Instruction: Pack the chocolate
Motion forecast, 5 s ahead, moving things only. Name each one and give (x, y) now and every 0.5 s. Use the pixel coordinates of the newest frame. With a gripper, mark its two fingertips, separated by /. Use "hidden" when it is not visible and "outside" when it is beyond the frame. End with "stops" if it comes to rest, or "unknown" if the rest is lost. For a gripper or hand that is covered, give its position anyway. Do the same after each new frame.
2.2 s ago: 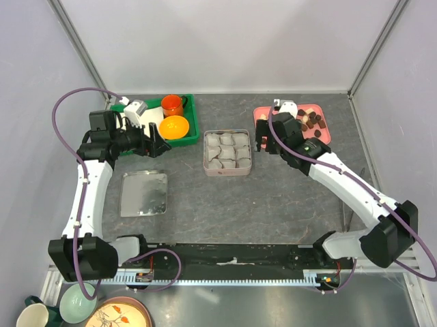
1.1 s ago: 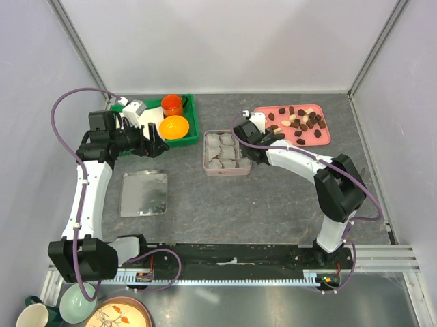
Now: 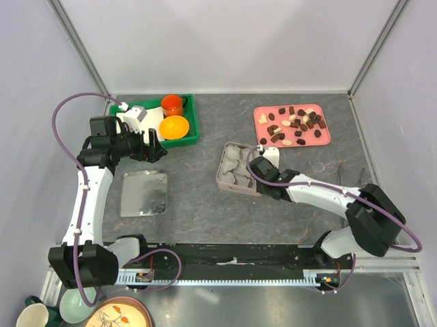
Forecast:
square tin with paper cups: (241, 169) (240, 186) (240, 190) stops
metal tongs: (350, 196) (350, 196) (350, 196) (350, 196) (350, 196) (334, 197) (313, 191) (286, 187) (256, 185) (240, 186) (237, 185)
robot's left gripper: (149, 146)/(166, 151) (147, 146)/(165, 152) (146, 147)/(164, 154) (145, 147)/(163, 154) (144, 148)/(163, 155) (145, 150)/(163, 157) (145, 153)/(164, 161) (144, 156)/(164, 164) stops
robot's right gripper: (262, 184)/(267, 184) (265, 200)/(268, 200) (287, 158)/(307, 165) (336, 170)/(353, 183) (336, 176)/(352, 189) (336, 178)/(342, 182) (315, 174)/(315, 174) (260, 152)/(260, 152) (228, 178)/(228, 178) (220, 184)/(220, 184) (216, 191)/(219, 184)

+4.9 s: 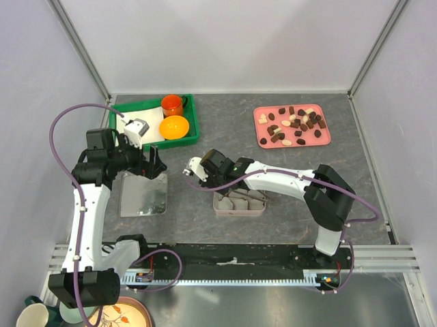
metal tongs: (238, 185) (237, 185) (237, 185) (237, 185) (237, 185) (237, 185) (236, 181) (230, 161) (221, 135) (224, 134) (225, 134)
robot's left gripper: (146, 158)/(166, 166) (162, 159)/(177, 171) (193, 172)/(200, 192) (199, 172)/(202, 194) (206, 167)/(208, 189) (209, 174)/(208, 187) (208, 181)/(208, 184) (207, 186)/(207, 186) (199, 164)/(199, 164) stops
robot's right gripper: (217, 189)/(219, 185) (206, 183)/(217, 161) (240, 150)/(264, 142) (263, 151)/(290, 149) (264, 165)/(289, 163) (262, 168)/(287, 165) (262, 166)/(286, 162) (264, 158)/(287, 152) (261, 165)/(278, 148) (243, 174)/(252, 155) (238, 146)/(240, 135)

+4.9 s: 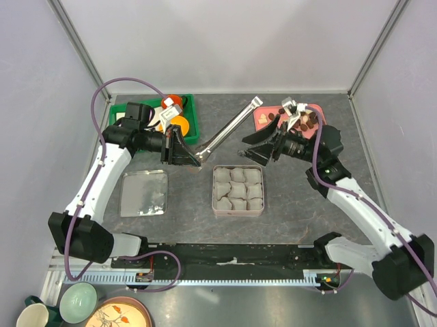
metal tongs: (225, 134) (226, 135) (227, 141) (229, 143) (234, 146) (241, 149) (255, 137) (270, 127) (288, 124) (298, 129) (302, 132)
robot's left gripper: (201, 163)/(201, 163) (200, 166)/(200, 166) (201, 171)/(201, 171) (202, 174)/(202, 174) (205, 182)/(205, 182) (200, 164)/(203, 185) (189, 153)/(199, 174) (182, 163)/(195, 178) (218, 116)/(233, 127) (242, 123)/(258, 132) (240, 128)/(257, 136)
robot's right gripper: (239, 151)/(243, 139) (236, 139)/(239, 128) (229, 135)/(233, 126) (223, 136)/(226, 130) (229, 141)/(230, 139) (238, 140)/(240, 138) (250, 131)/(254, 129) (264, 117)/(269, 116) (288, 109)/(293, 109) (292, 120)/(297, 120) (297, 123)/(302, 123)

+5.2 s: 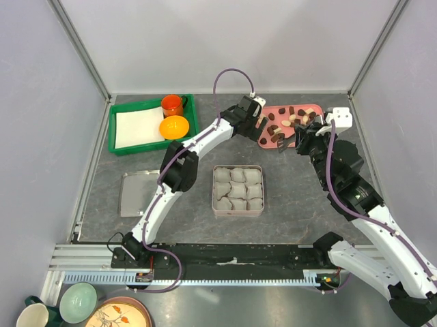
square tin with paper cups: (238, 190) (238, 190) (238, 190) (238, 190) (238, 190) (238, 190) (239, 194) (241, 204) stops
metal tongs: (303, 133) (300, 138) (302, 139) (302, 139) (300, 140) (293, 143) (287, 145) (282, 146) (270, 144) (248, 141) (238, 136)
pink tray of chocolates: (292, 126) (292, 126) (292, 126) (279, 131) (260, 138) (254, 142) (250, 149) (249, 159) stops
brown oval chocolate: (271, 117) (271, 117) (271, 117) (259, 120) (241, 126) (234, 132) (230, 139) (229, 147) stops
white rectangular chocolate: (263, 121) (263, 121) (263, 121) hidden hidden hidden hidden hidden (218, 152) stops
robot's left gripper: (240, 128)/(257, 137) (244, 127)/(262, 135) (243, 129)/(260, 138) (239, 133)/(253, 140) (216, 145)/(225, 149) (213, 154)/(220, 157) (213, 163)/(217, 166) (209, 169)/(215, 174) (194, 149)/(211, 159) (164, 138)/(182, 146) (162, 156)/(179, 164)
robot's right gripper: (297, 125)/(301, 125) (294, 130)/(298, 129) (297, 130)/(301, 130) (298, 130)/(302, 129) (295, 130)/(299, 130) (288, 135)/(293, 135) (280, 137)/(284, 137) (276, 139)/(280, 138) (266, 138)/(270, 137) (241, 136)/(245, 134) (228, 131)/(232, 129)

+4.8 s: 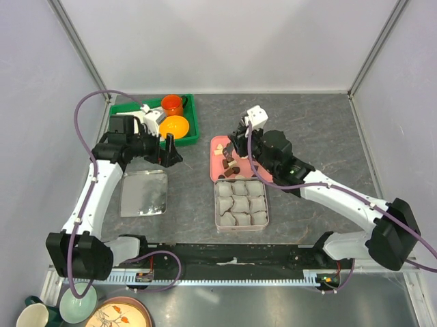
metal tongs: (236, 138) (239, 135) (228, 133) (228, 131) (228, 130) (233, 130) (234, 130) (237, 128) (241, 150) (233, 162) (232, 164)
brown oval chocolate: (229, 147) (229, 147) hidden (229, 147) (229, 147) (229, 147) (230, 147) (231, 145) (229, 167) (225, 183) (224, 187)
robot's left gripper: (165, 151)/(182, 158) (160, 155)/(178, 164) (160, 158)/(177, 167) (158, 158)/(176, 167) (159, 159)/(176, 168) (158, 159)/(176, 168) (158, 159)/(175, 168) (157, 159)/(175, 168) (156, 161)/(174, 170) stops
robot's right gripper: (230, 134)/(234, 132) (235, 125)/(239, 124) (224, 128)/(228, 127) (224, 123)/(228, 121) (224, 122)/(231, 120) (228, 122)/(236, 120) (229, 122)/(236, 120) (231, 121)/(236, 119) (232, 146)/(236, 143) (226, 159)/(230, 155) (224, 161)/(228, 157)

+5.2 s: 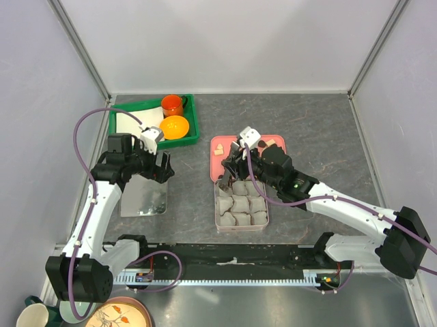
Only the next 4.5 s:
metal tongs: (231, 166) (231, 165) (230, 155) (224, 134) (223, 133) (222, 134) (223, 135) (223, 137) (225, 140) (227, 143)
robot's right gripper: (223, 162)/(228, 157) (222, 161)/(228, 156) (222, 150)/(227, 146) (219, 129)/(224, 125) (217, 127)/(223, 123) (215, 129)/(225, 123) (213, 128)/(223, 122) (215, 131)/(222, 127) (217, 135)/(224, 131) (221, 136)/(226, 133)

